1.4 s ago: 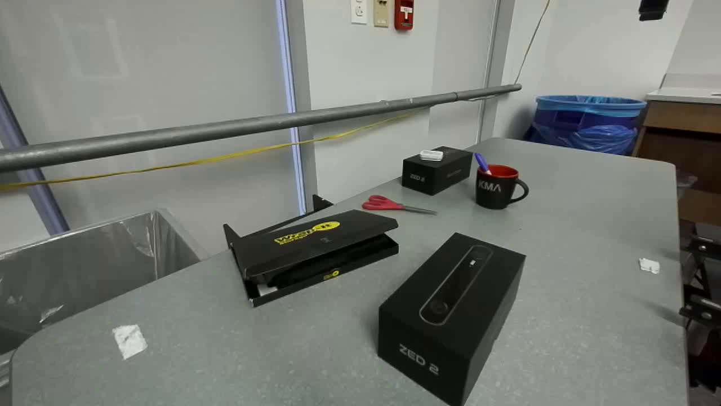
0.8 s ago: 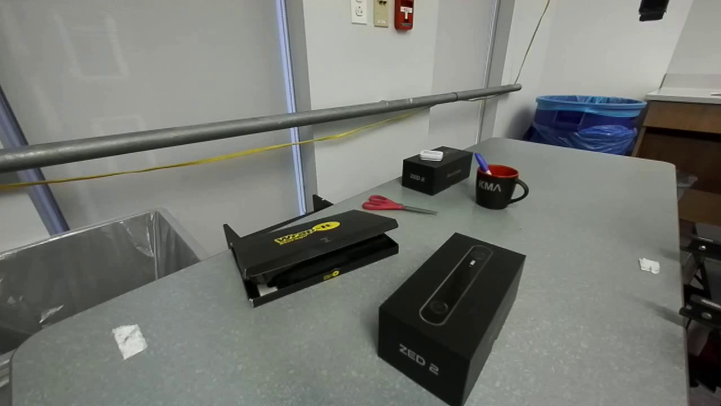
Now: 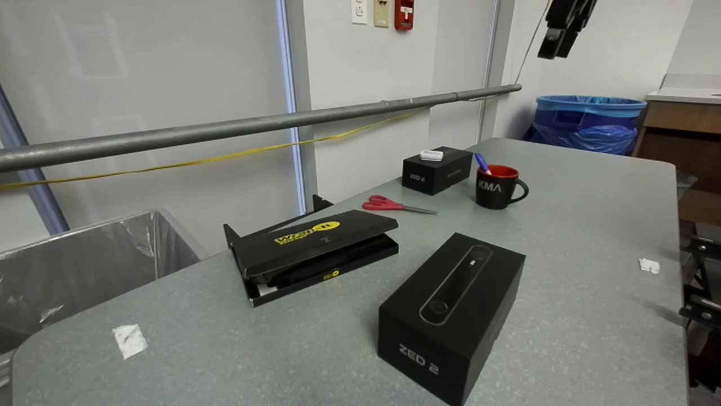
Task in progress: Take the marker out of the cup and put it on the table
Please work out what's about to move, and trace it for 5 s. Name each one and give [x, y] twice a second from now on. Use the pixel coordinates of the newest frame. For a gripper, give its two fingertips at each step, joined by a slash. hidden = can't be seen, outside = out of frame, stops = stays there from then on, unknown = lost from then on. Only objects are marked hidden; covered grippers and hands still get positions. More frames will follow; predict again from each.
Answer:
marker with blue cap: [491, 177] [491, 177] [491, 177] [491, 177] [491, 177] [491, 177] [494, 175] [504, 148] [520, 149] [535, 190] [536, 211]
gripper: [561, 54]/[547, 56] [531, 73]/[513, 75] [520, 95]/[502, 102] [501, 141]/[484, 151] [488, 150]/[470, 162] [480, 158]/[467, 166] [475, 159]/[472, 161] [480, 135]/[477, 136] [494, 104]/[491, 104] [499, 174]/[498, 176] [503, 206]/[502, 210]

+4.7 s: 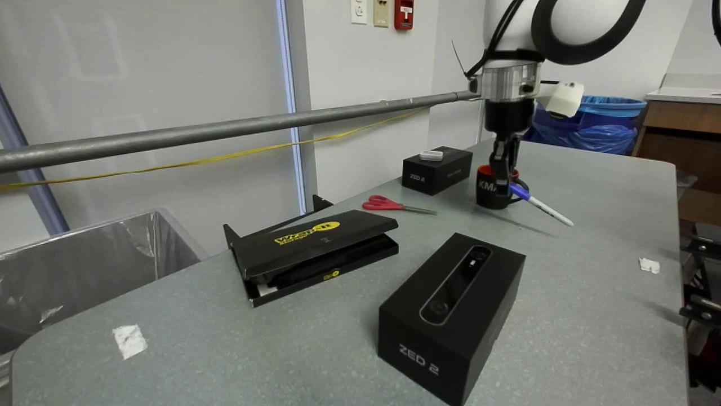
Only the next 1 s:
marker with blue cap: [540, 204] [534, 214] [528, 225]
gripper: [504, 192]/[502, 194] [501, 206]/[500, 213] [497, 196]/[494, 217]

